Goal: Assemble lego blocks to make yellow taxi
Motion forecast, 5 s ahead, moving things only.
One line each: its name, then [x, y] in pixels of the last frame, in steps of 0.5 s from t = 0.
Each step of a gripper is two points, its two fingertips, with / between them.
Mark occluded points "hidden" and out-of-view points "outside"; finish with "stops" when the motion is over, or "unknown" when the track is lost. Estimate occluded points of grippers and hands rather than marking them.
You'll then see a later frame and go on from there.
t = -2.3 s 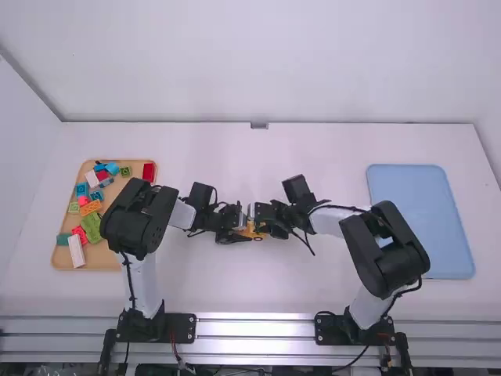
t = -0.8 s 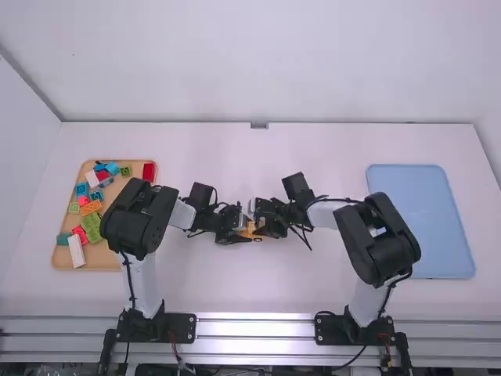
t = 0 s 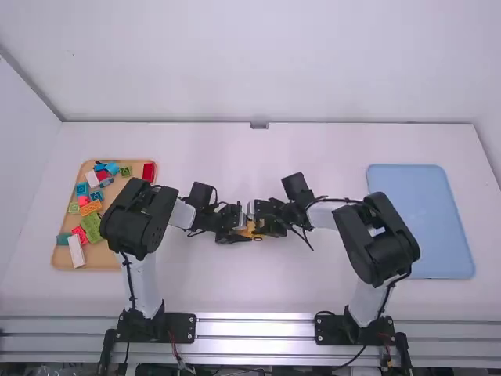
robot's left gripper: [252, 223]/[251, 239] [252, 223]/[251, 240] [252, 223]/[251, 239] [252, 223]/[251, 239] [252, 223]/[251, 240] [253, 223]/[251, 240] [252, 222]/[251, 239] [252, 215]/[251, 243] [234, 202]/[238, 230] [172, 174]/[198, 184] [122, 197]/[151, 180]
robot's right gripper: [252, 231]/[252, 215] [260, 232]/[258, 215] [249, 224]/[249, 224] [250, 223]/[250, 223] [254, 225]/[254, 225] [257, 227]/[257, 227] [256, 224]/[256, 224] [271, 214]/[274, 183] [269, 209]/[273, 178] [250, 205]/[253, 173] [232, 191]/[238, 157]

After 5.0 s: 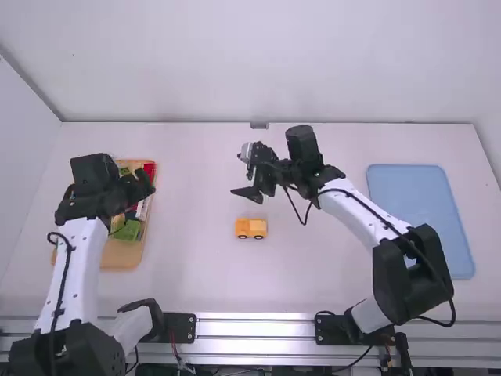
yellow lego brick: [112, 218] [112, 218] [112, 218] [112, 218] [112, 218] [112, 218] [111, 218] [116, 217] [138, 207] [161, 197] [184, 194]
robot's left gripper: [122, 197]/[151, 180] [72, 209]/[99, 178] [74, 199]/[102, 175] [93, 211]/[114, 188] [106, 222]/[106, 196] [115, 226]/[113, 200] [117, 225]/[116, 207] [115, 221]/[115, 216] [107, 217]/[108, 210] [134, 204]/[137, 197] [187, 190]/[195, 189]
robot's right gripper: [232, 191]/[238, 157] [234, 187]/[241, 153] [235, 187]/[242, 154] [238, 185]/[245, 153] [238, 186]/[245, 153] [237, 186]/[245, 154] [237, 186]/[245, 154] [237, 186]/[245, 154] [238, 186]/[246, 153] [239, 185]/[247, 153] [249, 180]/[259, 149]

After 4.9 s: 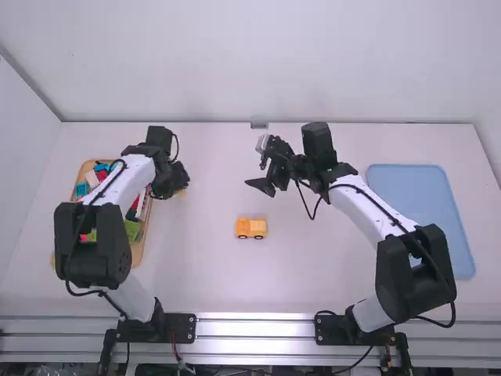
yellow lego brick: [179, 190] [202, 210] [215, 223] [218, 226] [219, 226] stops
robot's left gripper: [175, 190]/[183, 186] [207, 207]/[210, 214] [217, 220]/[216, 228] [218, 224]/[217, 232] [219, 210]/[218, 239] [210, 195]/[215, 224] [217, 201]/[219, 231] [220, 210]/[221, 239] [221, 220]/[221, 233] stops
robot's right gripper: [246, 181]/[256, 150] [260, 175]/[269, 145] [258, 177]/[266, 147] [258, 177]/[266, 147] [258, 177]/[268, 147] [260, 180]/[269, 150] [262, 186]/[270, 156] [263, 189]/[269, 158] [263, 188]/[269, 157] [263, 188]/[269, 157] [267, 200]/[271, 168]

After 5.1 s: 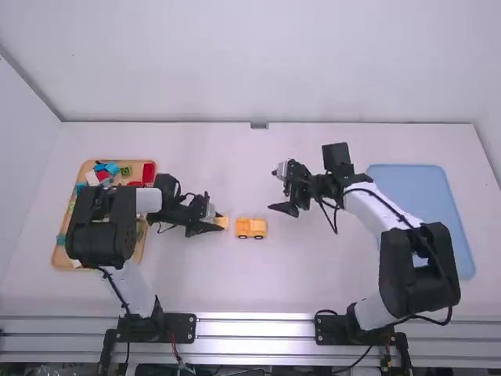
yellow lego brick: [222, 222] [235, 219] [240, 220] [242, 221] [242, 221] [243, 223] stops
robot's left gripper: [224, 220]/[223, 228] [239, 217]/[238, 225] [241, 217]/[241, 225] [244, 219]/[243, 228] [243, 219]/[243, 227] [244, 219]/[244, 228] [244, 221]/[244, 229] stops
robot's right gripper: [268, 205]/[271, 173] [255, 236]/[254, 206] [250, 239]/[250, 211] [252, 244]/[255, 216] [248, 241]/[249, 217] [249, 237]/[249, 221] stops

